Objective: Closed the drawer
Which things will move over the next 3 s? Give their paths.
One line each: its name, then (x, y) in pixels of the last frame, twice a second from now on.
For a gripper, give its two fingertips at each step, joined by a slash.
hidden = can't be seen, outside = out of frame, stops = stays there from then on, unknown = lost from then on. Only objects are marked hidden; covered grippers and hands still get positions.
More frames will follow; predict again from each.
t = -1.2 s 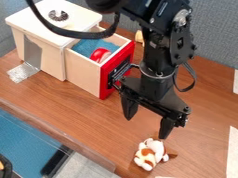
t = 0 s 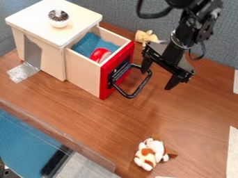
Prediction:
wooden drawer with red front: (99, 61) (99, 61) (93, 58) (81, 53) (73, 49) (69, 47) (66, 45)
red round toy: (101, 57) (101, 57) (94, 54) (82, 49) (75, 45) (71, 43) hidden
black robot gripper: (143, 73)/(166, 89) (140, 80)/(156, 92) (130, 82)/(138, 88) (118, 75)/(124, 79) (110, 69)/(116, 73) (105, 64)/(112, 68) (102, 59)/(109, 63)

